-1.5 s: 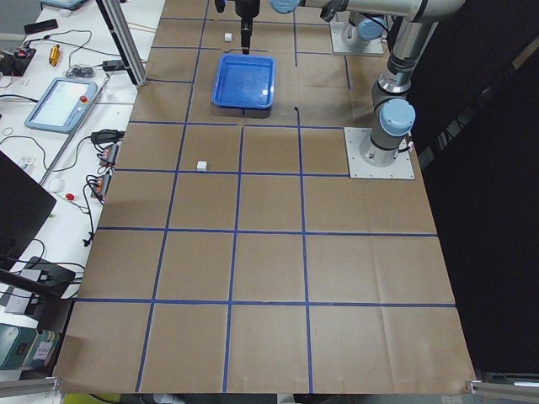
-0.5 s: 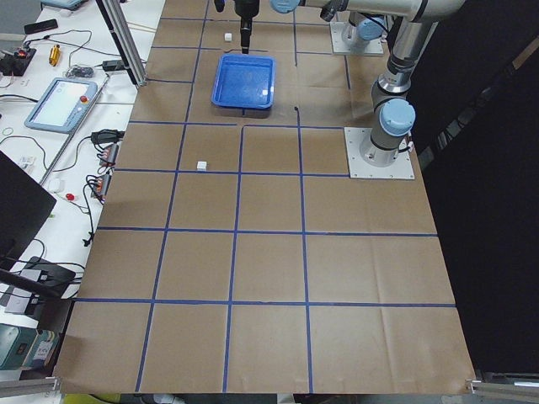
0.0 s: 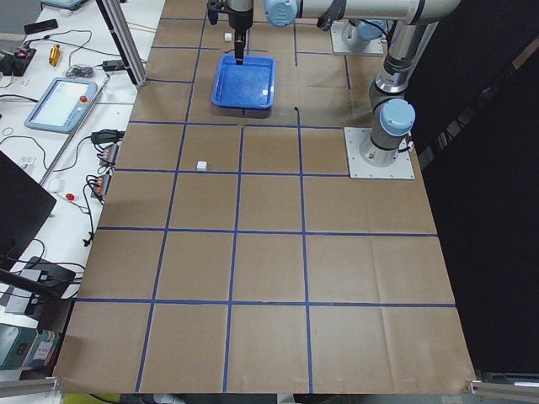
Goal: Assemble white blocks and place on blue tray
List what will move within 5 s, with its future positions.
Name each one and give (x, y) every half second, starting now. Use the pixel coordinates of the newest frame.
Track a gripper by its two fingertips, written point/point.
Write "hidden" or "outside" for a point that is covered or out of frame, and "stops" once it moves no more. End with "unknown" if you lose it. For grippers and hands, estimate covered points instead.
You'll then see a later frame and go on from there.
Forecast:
robot's left gripper: (240, 65)/(241, 47) (229, 75)/(236, 58) (222, 91)/(232, 76) (213, 115)/(227, 102) (203, 136)/(225, 130) (197, 154)/(220, 155) (195, 159)/(217, 163) (195, 161)/(217, 165) (194, 164)/(215, 167) (196, 166)/(213, 169) (199, 166)/(207, 167)
robot's right gripper: outside outside outside outside outside outside outside outside (240, 15)/(222, 16) (236, 27)/(220, 26) (237, 35)/(220, 34)

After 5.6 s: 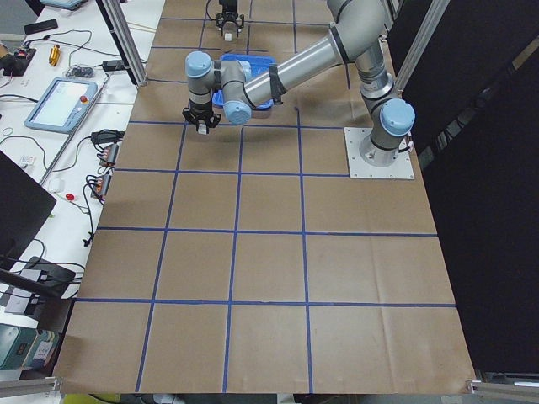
white block: (202, 129) (220, 96) (237, 80) (244, 82) (249, 84) stops
white block: (228, 37) hidden hidden hidden (233, 13) hidden hidden (247, 66) (247, 70) (248, 76) (249, 78)
robot's left gripper: (200, 131)/(208, 133) (216, 96)/(224, 97) (235, 83)/(243, 83) (246, 86)/(253, 86) (247, 86)/(254, 86) (238, 79)/(257, 78) (243, 67)/(263, 64) (256, 59)/(276, 51) (256, 53)/(270, 42) (252, 53)/(257, 38) (250, 55)/(252, 38)
robot's right gripper: (238, 38)/(223, 37) (235, 40)/(227, 39) (233, 38)/(226, 37) (231, 29)/(224, 28) (241, 27)/(234, 27) (250, 36)/(244, 36) (253, 51)/(246, 51) (251, 66)/(244, 65) (252, 75)/(245, 74) (252, 78)/(245, 77) (253, 80)/(246, 79)

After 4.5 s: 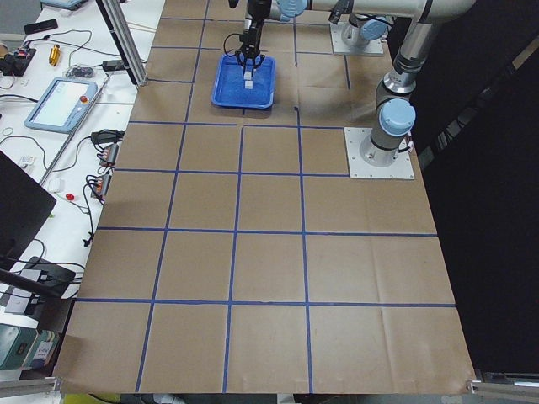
robot's left gripper: (252, 53)/(258, 38) (251, 55)/(253, 38) (248, 54)/(249, 37) (248, 54)/(248, 37) (247, 52)/(248, 35) (247, 51)/(248, 33) (247, 52)/(248, 34) stops

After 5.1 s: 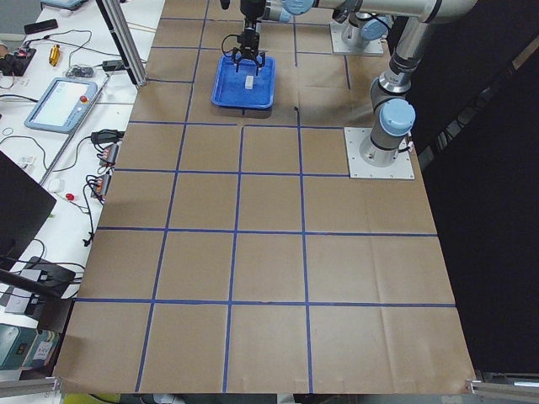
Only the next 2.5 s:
robot's right gripper: (257, 77)/(239, 74) (258, 69)/(240, 66) (254, 50)/(239, 44) (250, 33)/(241, 23) (253, 18)/(249, 8) (254, 2)/outside

